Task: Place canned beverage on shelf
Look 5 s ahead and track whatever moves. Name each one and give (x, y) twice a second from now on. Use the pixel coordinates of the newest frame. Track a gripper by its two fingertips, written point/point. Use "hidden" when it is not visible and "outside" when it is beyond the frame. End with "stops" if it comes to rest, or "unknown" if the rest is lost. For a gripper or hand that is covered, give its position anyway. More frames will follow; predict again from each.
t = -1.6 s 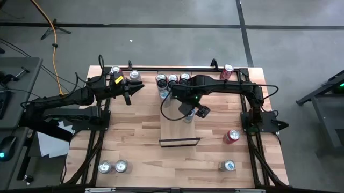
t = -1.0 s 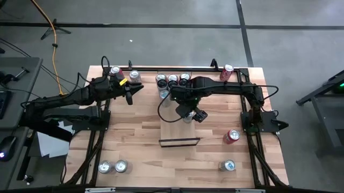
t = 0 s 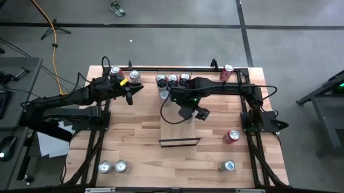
slim silver and blue can: (188, 115) (188, 115) (188, 115) hidden hidden hidden hidden hidden (184, 106) stops
robot's right gripper: (195, 117)/(183, 109) (194, 116)/(182, 108) (193, 116)/(184, 108) (193, 116)/(185, 109) (186, 110)/(184, 102) (184, 105)/(189, 99) (183, 106)/(188, 100) (182, 107)/(189, 99) (185, 106)/(188, 95) (186, 105)/(185, 93) (189, 106)/(181, 96)

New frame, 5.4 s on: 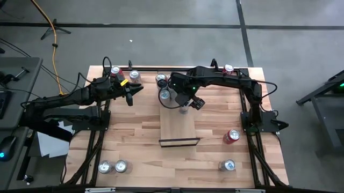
robot's right gripper: (188, 106)/(179, 97) (189, 107)/(180, 100) (188, 105)/(181, 100) (185, 103)/(185, 94) (185, 103)/(185, 94) (183, 103)/(184, 94) (184, 104)/(184, 92) (185, 94)/(187, 82) (203, 110)/(207, 99) (197, 113)/(200, 107) (192, 105)/(192, 105)

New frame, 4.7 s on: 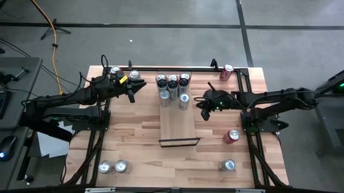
slim silver and blue can: (184, 102) (183, 101) (182, 100) (181, 100) (180, 100) (179, 99) (177, 99) (177, 99) (176, 100) stops
robot's right gripper: (196, 105)/(196, 105) (187, 108)/(187, 108) (186, 103)/(186, 103) (186, 102)/(186, 102) (185, 102)/(185, 102) (183, 101)/(183, 101) (179, 105)/(179, 105) (182, 99)/(182, 99) (180, 97)/(180, 97) (180, 95)/(180, 95) (189, 97)/(189, 97)

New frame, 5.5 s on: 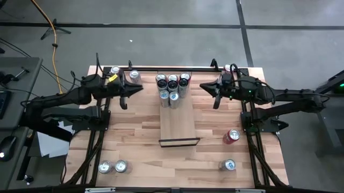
robot's right gripper: (200, 85)/(200, 85) (197, 86)/(197, 85) (196, 94)/(197, 83) (196, 94)/(197, 83) (195, 89)/(197, 82) (196, 87)/(199, 85) (210, 143)/(210, 143) (227, 152)/(238, 144) (225, 164)/(237, 156) (225, 172)/(237, 165) (228, 174)/(234, 169)

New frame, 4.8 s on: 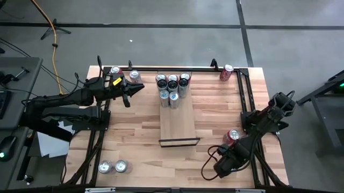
slim silver and blue can: (227, 166) (217, 157) (199, 135) (183, 119) (186, 119) (188, 121) (189, 121) (190, 121) hidden hidden hidden
robot's right gripper: (227, 173)/(236, 167) (228, 172)/(232, 165) (211, 131)/(215, 126) (187, 122)/(191, 116) (191, 123)/(195, 117) (192, 125)/(198, 118) (193, 124)/(198, 114) (207, 126)/(203, 112) (199, 122)/(191, 111) (194, 124)/(185, 113) (195, 124)/(187, 115)

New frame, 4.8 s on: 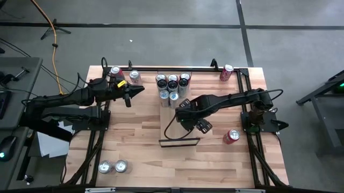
robot's right gripper: (196, 124)/(188, 115) (193, 123)/(188, 116) (190, 122)/(190, 113) (189, 121)/(192, 113) (189, 124)/(190, 114) (190, 126)/(189, 114) (192, 124)/(186, 113) (195, 125)/(184, 118) (193, 126)/(181, 120) (192, 125)/(182, 120) (189, 121)/(186, 113)

